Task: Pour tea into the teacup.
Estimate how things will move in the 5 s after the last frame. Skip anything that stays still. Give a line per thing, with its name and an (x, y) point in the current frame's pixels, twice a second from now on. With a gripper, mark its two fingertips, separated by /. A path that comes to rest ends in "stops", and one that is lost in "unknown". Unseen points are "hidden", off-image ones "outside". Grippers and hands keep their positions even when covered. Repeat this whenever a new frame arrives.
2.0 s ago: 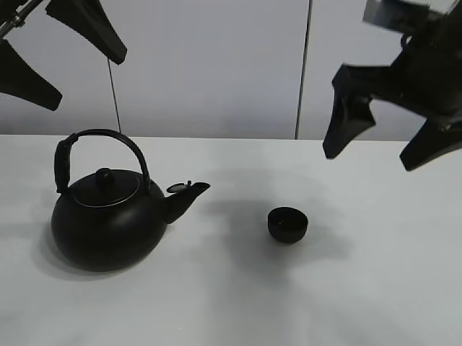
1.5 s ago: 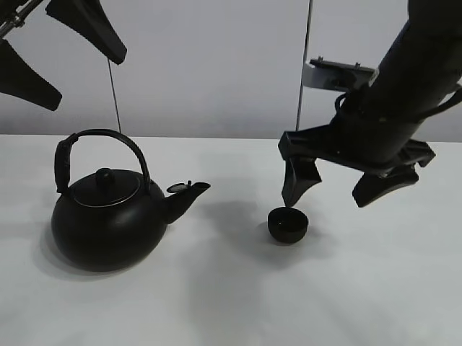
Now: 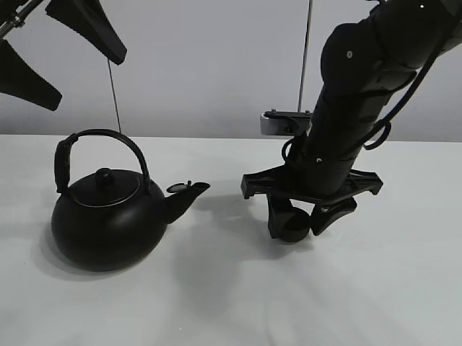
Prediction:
small black teacup: (290, 224) (267, 221) (250, 227) (251, 232) (252, 236) (252, 240) stops
right gripper: (274, 235)/(315, 232) (250, 234)/(293, 229) (232, 241)/(275, 234) (255, 211)/(311, 206) (279, 181)/(346, 177) (297, 157)/(375, 154) outside outside outside outside outside

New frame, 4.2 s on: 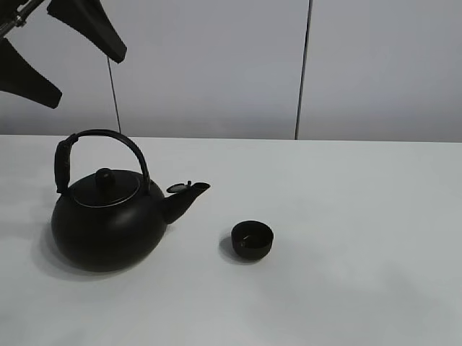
left gripper: (57, 101)/(122, 55) (57, 101)/(122, 55) (57, 98)/(119, 55) (37, 84)/(71, 70) (2, 105)/(17, 85) (21, 174)/(46, 142) (41, 196)/(68, 161) (54, 200)/(79, 169) (62, 204)/(86, 175) (71, 193)/(93, 168) (79, 189)/(93, 166)

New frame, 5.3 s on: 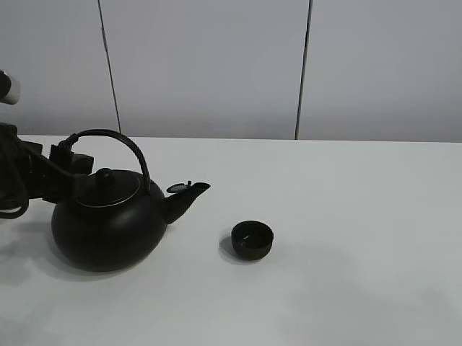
black teapot: (114, 212) (114, 212) (112, 215) (118, 213) (125, 212) (130, 209) (130, 206) (125, 205) (129, 195) (133, 185) (140, 178)
left gripper: (83, 187)/(92, 165) (87, 186)/(81, 164) (91, 188)/(80, 164) (98, 186)/(88, 161) (104, 185)/(96, 159) (111, 182)/(104, 155) (113, 178)/(108, 151) (110, 176)/(107, 148) (114, 165)/(111, 138) (118, 155)/(115, 128) (127, 147)/(123, 120)

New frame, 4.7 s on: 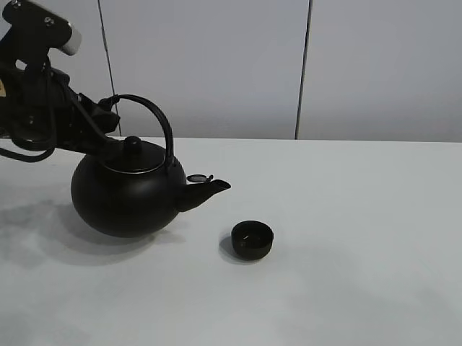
black teapot: (134, 180) (145, 176) (149, 177) (151, 175) (148, 179) (147, 180) (151, 178) (162, 170) (158, 176) (144, 195) (134, 212)
left gripper: (120, 150)/(116, 123) (132, 145)/(129, 118) (138, 144)/(135, 118) (140, 142)/(138, 115) (137, 147)/(138, 118) (136, 149)/(137, 120) (139, 142)/(138, 118) (142, 131)/(140, 111) (133, 139)/(131, 121) (117, 161)/(116, 141) (102, 180)/(103, 158)

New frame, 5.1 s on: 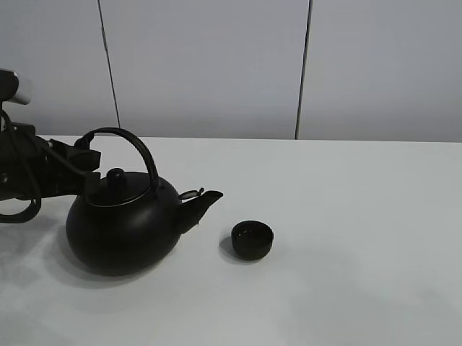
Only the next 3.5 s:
left gripper: (97, 183)/(98, 160) (98, 184)/(99, 159) (95, 172)/(107, 146) (82, 189)/(99, 160) (48, 135)/(70, 116) (8, 63)/(35, 58) outside outside

